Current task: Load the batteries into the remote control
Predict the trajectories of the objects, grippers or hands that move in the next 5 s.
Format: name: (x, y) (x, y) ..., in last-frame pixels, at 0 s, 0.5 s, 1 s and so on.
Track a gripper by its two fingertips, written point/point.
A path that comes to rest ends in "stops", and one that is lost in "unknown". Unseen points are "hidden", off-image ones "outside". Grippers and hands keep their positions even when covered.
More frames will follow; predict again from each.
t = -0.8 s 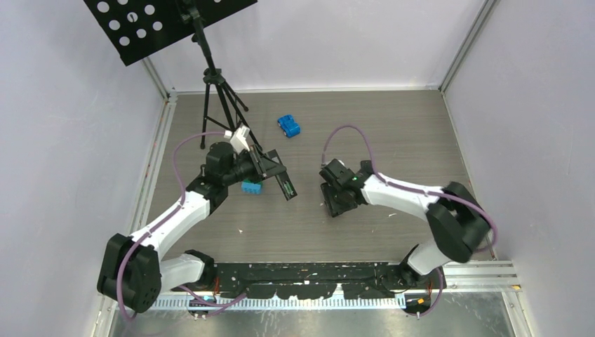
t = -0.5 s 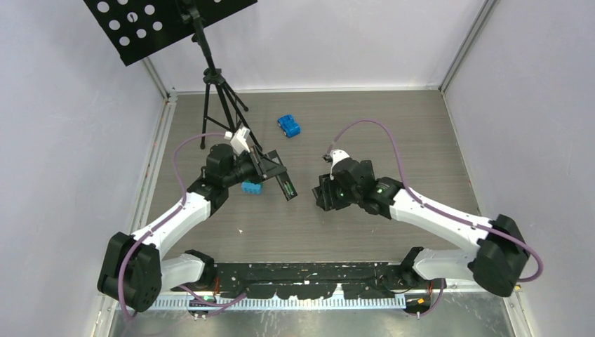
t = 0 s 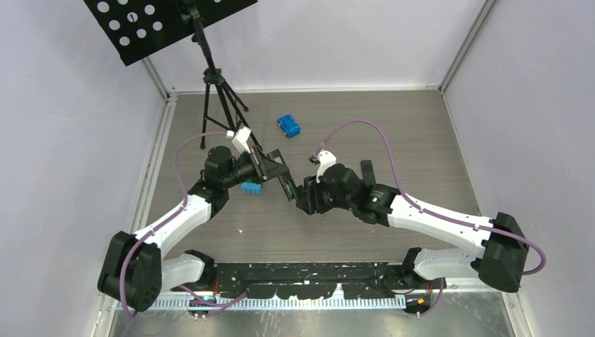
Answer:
black remote control: (284, 174) (284, 175) (284, 176) (284, 177) (284, 178) (285, 179) (286, 179) (289, 176) (290, 173) (291, 169) (292, 165)
robot's left gripper: (285, 168)/(287, 167) (287, 169)/(288, 169) (286, 171)/(288, 171) (286, 171)/(288, 170) (288, 173)/(289, 171) (288, 174)/(290, 172) (291, 175)/(292, 173) (292, 172)/(293, 170) (292, 165)/(292, 163) (291, 159)/(291, 157) (292, 154)/(292, 152)
robot's right gripper: (299, 203)/(308, 199) (292, 197)/(301, 193) (289, 199)/(298, 195) (288, 198)/(298, 194) (291, 198)/(301, 194) (291, 199)/(303, 195) (287, 199)/(307, 191) (291, 193)/(313, 189) (298, 186)/(312, 193) (289, 179)/(291, 181) (290, 174)/(291, 175)

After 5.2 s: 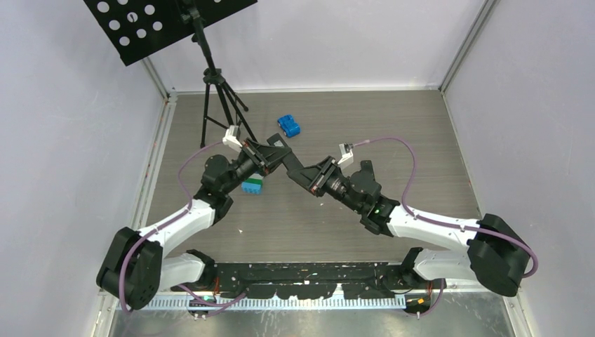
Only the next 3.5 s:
black remote control: (292, 163) (297, 165) (305, 178) (306, 185) (309, 180) (338, 175) (342, 176) (346, 177)
robot's left gripper: (292, 152)/(292, 150) (302, 156)/(302, 154) (314, 172)/(315, 172) (314, 178)/(315, 178) (306, 174)/(311, 174) (261, 181)/(284, 177) (256, 184)/(280, 181) (254, 185)/(279, 182)
robot's right gripper: (289, 171)/(290, 173) (291, 166)/(293, 169) (302, 185)/(308, 180) (300, 197)/(306, 191) (303, 190)/(304, 189) (340, 185)/(343, 185) (354, 184)/(356, 184) (338, 188)/(352, 185)

